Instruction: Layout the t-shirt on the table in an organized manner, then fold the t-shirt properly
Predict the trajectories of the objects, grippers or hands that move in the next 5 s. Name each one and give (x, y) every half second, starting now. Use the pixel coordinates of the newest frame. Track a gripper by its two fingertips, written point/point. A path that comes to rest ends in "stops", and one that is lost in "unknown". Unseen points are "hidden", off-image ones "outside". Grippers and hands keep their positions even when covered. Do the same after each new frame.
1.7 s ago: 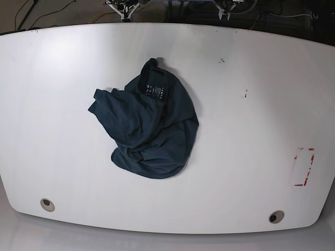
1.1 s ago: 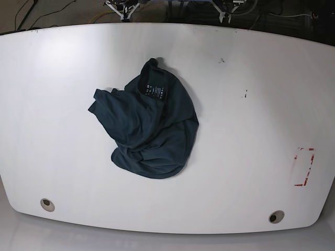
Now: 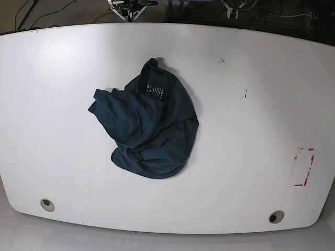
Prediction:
robot's left gripper: (227, 0)/outside outside outside (241, 0)/outside (248, 1)/outside (257, 8)/(252, 7) (261, 16)/(255, 15) (262, 38)/(256, 38) (260, 60)/(252, 59) (267, 81)/(250, 79) (269, 89)/(252, 87)
robot's right gripper: (139, 13)/(136, 13) (138, 12)/(135, 12) (133, 5)/(130, 6) outside outside outside (110, 10)/(106, 10) (108, 44)/(108, 44) (121, 69)/(120, 69) (157, 68)/(134, 72) (161, 71)/(136, 75)

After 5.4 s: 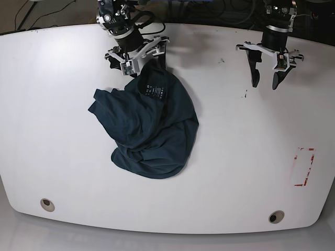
dark blue t-shirt: (149, 123) (149, 123) (149, 123) (149, 124) (148, 126) (147, 129) (144, 135) (140, 149) (135, 168) (127, 187) (125, 194)
robot's left gripper: (275, 90)/(258, 88) (278, 90)/(261, 88) (283, 90)/(267, 89) (285, 90)/(269, 89) (286, 90)/(269, 89) (285, 93)/(269, 92) (269, 111)/(252, 109) (234, 116)/(217, 112) (224, 121)/(208, 116) (216, 128)/(201, 123) (196, 128)/(181, 123)
robot's right gripper: (163, 72)/(138, 76) (169, 73)/(148, 77) (168, 75)/(149, 78) (165, 76)/(152, 78) (159, 76)/(158, 77) (153, 87)/(151, 87) (143, 120)/(141, 121) (136, 168)/(133, 169) (125, 208)/(122, 209) outside outside

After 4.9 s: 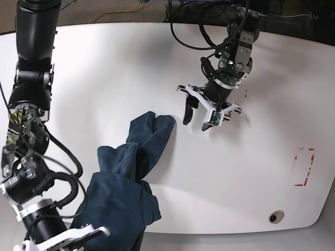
dark blue t-shirt: (125, 195) (125, 194) (125, 194) (127, 194) (128, 194) (134, 188) (142, 202) (172, 235) (194, 243) (171, 208) (165, 166)
robot's left gripper: (201, 130)/(185, 124) (187, 130)/(173, 124) (176, 133)/(162, 126) (168, 131)/(165, 129) (182, 139)/(181, 139) (234, 168)/(233, 168) (290, 206)/(289, 206) (327, 244)/(326, 244) outside (325, 221)/(324, 221) (298, 166)/(297, 166)
robot's right gripper: outside outside outside outside outside outside outside outside outside outside (46, 192)/(45, 192)

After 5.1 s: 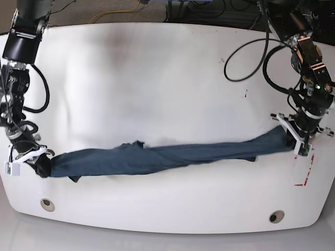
dark blue t-shirt: (166, 157) (169, 127) (169, 121) (172, 113) stops
robot's left gripper: (292, 154)/(291, 154) (279, 110)/(278, 110) (279, 91)/(279, 91) (286, 80)/(285, 80) (290, 81)/(281, 77) (296, 83)/(277, 75) (305, 102)/(285, 96) (320, 123)/(300, 118) (333, 125)/(313, 121) outside/(315, 127) (333, 134)/(313, 132)
robot's right gripper: (47, 181)/(45, 181) (62, 127)/(61, 127) (67, 104)/(66, 103) (70, 97)/(63, 95) (78, 99)/(58, 95) (78, 112)/(57, 109) (84, 139)/(62, 137) (92, 149)/(71, 148) (101, 150)/(80, 148) (113, 152)/(93, 150) (119, 152)/(103, 151)

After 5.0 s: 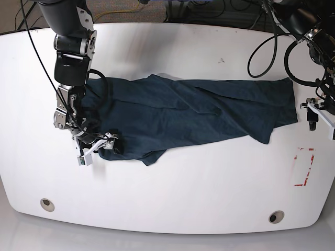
dark blue t-shirt: (172, 113) (173, 113) (173, 113) (173, 113) (173, 113) (174, 113) (174, 114) (173, 144) (171, 182) (177, 222) (181, 229)
robot's left gripper: (333, 134)/(313, 132) (328, 129)/(309, 127) (311, 122)/(294, 121) (302, 119)/(285, 119) (299, 123)/(283, 122) (292, 123)/(289, 123) (293, 125)/(292, 125) (304, 150)/(304, 150) (324, 210)/(323, 210) outside outside
robot's right gripper: (119, 152)/(103, 151) (112, 149)/(111, 149) (111, 149)/(111, 149) (111, 149)/(111, 149) (111, 149)/(111, 149) (112, 149)/(111, 149) (110, 154)/(109, 154) (99, 171)/(98, 171) (75, 214)/(74, 214) outside outside

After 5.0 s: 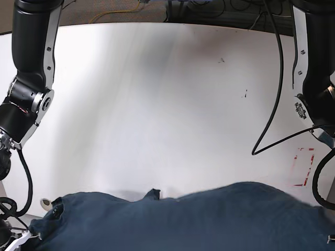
dark blue t-shirt: (181, 229) (181, 218) (182, 208) (177, 208) (169, 214) (163, 195) (171, 154) (179, 125) (180, 113) (180, 127) (173, 161)
robot's left gripper: outside outside outside outside outside (330, 239)/(330, 239) (316, 157)/(315, 157) (316, 112)/(316, 112) (318, 95)/(318, 95) (328, 141)/(328, 141) (330, 217)/(329, 217)
robot's right gripper: outside outside outside outside outside (12, 221)/(11, 221) (32, 138)/(31, 138) (47, 107)/(46, 107) (54, 85)/(54, 85) (44, 126)/(43, 126) (34, 187)/(33, 187)

